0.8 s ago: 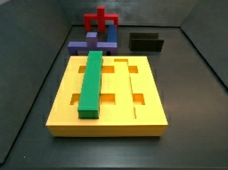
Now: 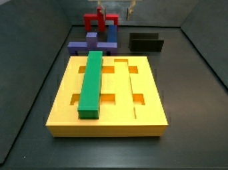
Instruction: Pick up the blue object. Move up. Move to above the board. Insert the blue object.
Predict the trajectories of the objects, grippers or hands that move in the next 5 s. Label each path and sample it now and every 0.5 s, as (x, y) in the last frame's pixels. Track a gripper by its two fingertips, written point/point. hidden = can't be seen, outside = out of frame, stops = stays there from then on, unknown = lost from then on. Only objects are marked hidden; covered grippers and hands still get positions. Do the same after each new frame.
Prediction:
blue rectangular bar: (112, 38) (111, 38) (111, 38) (111, 38) (111, 38) (111, 38) (110, 30) hidden hidden hidden hidden
robot gripper: (105, 20)/(128, 20) (105, 27)/(124, 27) (105, 33)/(119, 33) (105, 38)/(116, 38) (106, 38)/(117, 38) (105, 38)/(116, 38) (106, 28)/(117, 28) outside outside outside outside

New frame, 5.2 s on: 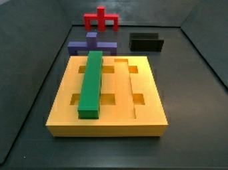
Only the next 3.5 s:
blue rectangular bar: hidden hidden (108, 20) (127, 52) (131, 68) (128, 80) (126, 83) (125, 86)
robot gripper: outside outside (98, 15)/(122, 15) (115, 43)/(138, 44) (120, 60)/(141, 61) (118, 73)/(137, 73) (116, 77)/(135, 78) (115, 81)/(133, 81)

